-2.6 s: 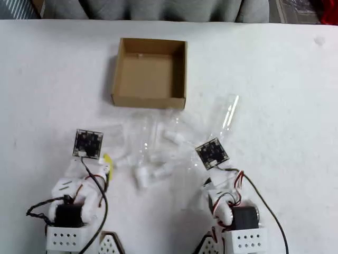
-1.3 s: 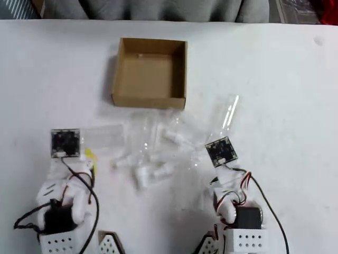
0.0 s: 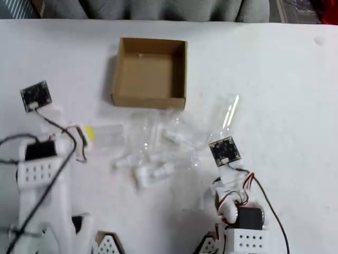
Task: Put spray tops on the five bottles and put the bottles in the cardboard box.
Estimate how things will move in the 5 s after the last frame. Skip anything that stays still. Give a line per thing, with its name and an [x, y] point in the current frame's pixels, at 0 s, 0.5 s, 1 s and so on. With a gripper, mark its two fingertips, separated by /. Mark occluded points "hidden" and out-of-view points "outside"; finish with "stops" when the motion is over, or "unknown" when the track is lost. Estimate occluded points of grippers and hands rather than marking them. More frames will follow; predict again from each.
clear plastic bottle: [98, 138] [98, 138] [98, 138] [101, 138] [101, 142] [97, 146] [94, 149] [94, 151] [93, 151] stops
white spray top: [128, 161] [128, 161] [128, 161] [128, 161] [128, 165] [129, 168] stops
left gripper: [93, 132]/[84, 137] [102, 127]/[85, 141] [111, 122]/[88, 145] [114, 124]/[91, 148] [108, 128]/[89, 146] [104, 134]/[85, 144] [104, 138]/[83, 145] [106, 143]/[83, 147] [108, 144]/[83, 146] [109, 145]/[82, 146] [111, 146]/[80, 145]

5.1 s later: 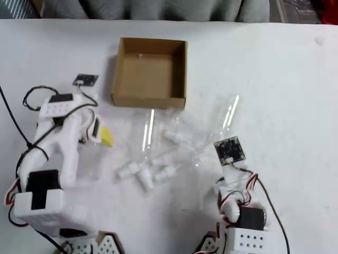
clear plastic bottle: [91, 152] [91, 151] [90, 150] [88, 149] [82, 149] [75, 146] [74, 146] [74, 146] [74, 145] [75, 144] [74, 142]
clear plastic bottle: [143, 135] [143, 135] [143, 135] [143, 135] [143, 135] [143, 135] [143, 135] [145, 134] [147, 133] stops
clear plastic bottle: [191, 184] [191, 184] [190, 184] [187, 188] [184, 195] stops
white spray top: [130, 169] [130, 169] [130, 169] [130, 169] hidden hidden hidden hidden hidden hidden [154, 53]
white spray top: [166, 173] [166, 173] [166, 173] [166, 173] hidden hidden hidden hidden [168, 179] stops
left gripper: [111, 146]/[80, 144] [107, 144]/[82, 143] [104, 143]/[81, 142] [102, 143]/[79, 141] [95, 140]/[73, 141] [87, 137]/[66, 139] [86, 137]/[64, 139] [86, 136]/[64, 138] [85, 135]/[64, 138] [86, 135]/[65, 137] [87, 132]/[65, 134]
right gripper: [216, 182]/[222, 179] [217, 181]/[222, 178] [214, 170]/[224, 163] [196, 161]/[210, 145] [161, 182]/[168, 160] [139, 184]/[140, 162] [131, 178]/[128, 162] [128, 171]/[125, 160] [124, 121]/[129, 114] [130, 78]/[145, 70] [137, 45]/[159, 36]

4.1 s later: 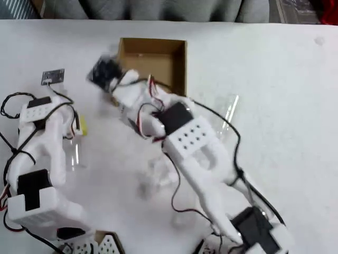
clear plastic bottle: [74, 144] [75, 144] [72, 139] [68, 128] [81, 124] [93, 120] [103, 118] [110, 120] [114, 121] stops
white spray top: hidden hidden [154, 52] [152, 45] [145, 39] [137, 32] [135, 28] [140, 27] [143, 28] [138, 33] [127, 41]
left gripper: [85, 135]/[64, 138] [87, 135]/[65, 137] [87, 129]/[64, 131] [88, 116]/[63, 118] [100, 111]/[74, 111] [111, 106]/[85, 103] [121, 105]/[95, 100] [129, 109]/[102, 105] [134, 112]/[107, 107] stops
right gripper: [123, 110]/[130, 102] [131, 70]/[148, 61] [137, 44]/[159, 35] [136, 37]/[158, 30] [129, 30]/[152, 26] [122, 22]/[145, 21] [121, 17]/[143, 17] [126, 16]/[149, 16] [129, 17]/[151, 17] [124, 24]/[146, 22] [113, 34]/[134, 31]

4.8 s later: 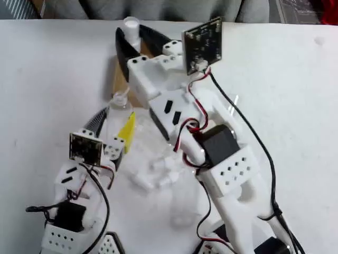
clear plastic bottle: [114, 121] [113, 121] [111, 121] [110, 121] [110, 121] [110, 121] [110, 121] [110, 121] [110, 120] [107, 116] [100, 109]
white spray top: [132, 36] [120, 49] [109, 63] [102, 74] [104, 71] [105, 75] [108, 72] [107, 84] [108, 86] [108, 84] [93, 79]
left gripper: [134, 111]/[107, 107] [132, 112]/[106, 107] [131, 112]/[104, 107] [130, 113]/[104, 107] [130, 113]/[104, 107] [130, 113]/[104, 106] [130, 113]/[105, 106] [130, 113]/[104, 107] [130, 111]/[104, 105] [127, 106]/[100, 102] [116, 97]/[89, 97]
right gripper: [118, 28]/[139, 26] [106, 43]/[126, 38] [93, 58]/[112, 50] [87, 70]/[104, 60] [92, 72]/[108, 63] [94, 78]/[110, 68] [97, 75]/[113, 66] [98, 88]/[112, 78] [104, 77]/[121, 66] [116, 55]/[135, 47] [127, 48]/[146, 44]

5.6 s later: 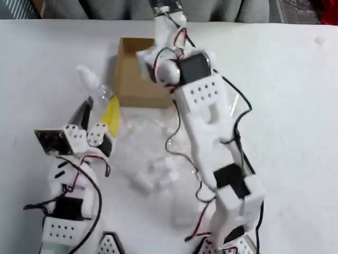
cardboard box: [150, 74] [150, 74] [150, 74] [155, 75] [164, 83] [171, 90] [173, 94] [172, 101] [172, 111] [169, 122] [171, 122]
clear plastic bottle: [150, 133] [150, 133] [150, 133] [150, 133] [146, 136] [141, 140] [138, 142] [133, 147] [129, 151] [124, 157] [124, 157]
clear plastic bottle: [188, 130] [188, 130] [188, 130] [188, 132] [189, 138] [190, 144] [190, 147] [191, 154] [194, 162] [200, 169] [200, 169]
clear plastic bottle: [186, 197] [186, 197] [186, 197] [186, 197] [186, 197] [187, 198] [188, 199] [189, 201] [191, 205] [194, 211] [195, 211]
white spray top: [143, 180] [143, 180] [143, 180] [143, 180] [143, 180] [143, 180] [142, 181] [141, 182] [137, 188] [132, 199] [132, 199]
white spray top: [169, 179] [169, 179] [169, 179] [169, 179] [169, 180] [170, 181] [170, 183] [172, 186] [175, 191] [178, 197] [179, 197]
white spray top: [164, 164] [164, 164] [164, 164] [164, 164] [164, 165] [163, 167] [163, 169] [163, 173] [163, 179] [164, 186] [164, 186]
white spray top: [177, 135] [177, 135] [177, 135] [177, 136] [176, 141] [173, 146] [171, 150] [166, 157] [162, 165] [161, 171] [161, 171]
right gripper: [147, 61]/[165, 55] [170, 72]/[188, 67] [177, 78]/[194, 75] [186, 79]/[194, 78] [196, 84]/[203, 82] [203, 91]/[209, 90] [204, 96]/[211, 96] [204, 103]/[211, 104] [203, 110]/[210, 109] [202, 114]/[209, 113] [205, 115]/[212, 114]

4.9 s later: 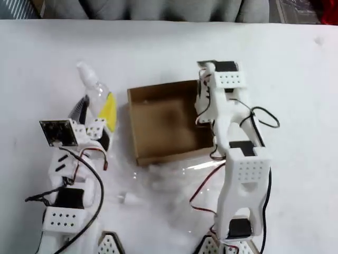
cardboard box: [170, 122] [176, 123] [182, 124] [182, 124] [182, 124] [182, 124] [182, 124] [182, 124] stops
clear plastic bottle: [103, 106] [103, 106] [103, 106] [111, 107] [138, 107] [140, 104] [147, 98] [152, 93] [151, 94] [153, 102] [154, 103]
clear plastic bottle: [194, 211] [195, 212] [196, 213] [196, 213] [196, 213] [195, 215] [195, 215] [194, 215] [192, 217] stops
white spray top: [89, 77] [89, 77] [89, 77] [102, 77] [133, 78] [131, 76] [140, 70] [148, 65] [148, 67] [153, 77] [155, 78]
left gripper: [111, 93]/[87, 95] [111, 93]/[87, 95] [111, 93]/[87, 95] [123, 94]/[99, 95] [153, 96]/[128, 92] [155, 92]/[129, 87] [160, 86]/[136, 82] [164, 81]/[142, 78] [163, 81]/[141, 79] [167, 90]/[143, 87] [168, 91]/[144, 88]
right gripper: [204, 114]/[211, 113] [209, 120]/[218, 118] [214, 125]/[226, 124] [217, 142]/[231, 140] [236, 163]/[248, 164] [242, 181]/[252, 183] stops

